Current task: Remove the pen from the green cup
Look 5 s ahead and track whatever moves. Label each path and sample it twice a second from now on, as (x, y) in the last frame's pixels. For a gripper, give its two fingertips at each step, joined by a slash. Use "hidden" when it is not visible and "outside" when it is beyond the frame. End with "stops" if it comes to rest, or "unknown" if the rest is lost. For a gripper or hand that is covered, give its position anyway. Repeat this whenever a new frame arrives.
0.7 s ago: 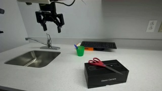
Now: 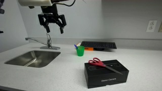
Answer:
blue-capped pen: (78, 50) (78, 50) (78, 50) (78, 50) (78, 50) (79, 50) (79, 50) (81, 47) (79, 38) (69, 38) (64, 47)
gripper: (62, 33)/(50, 32) (75, 41)/(65, 42) (79, 45)/(69, 45) (78, 46)/(68, 45) (77, 46)/(69, 46) (77, 46)/(71, 46) (77, 46)/(75, 46) (80, 45)/(79, 45) (80, 32)/(79, 32) (65, 34)/(64, 34) (61, 45)/(60, 45)

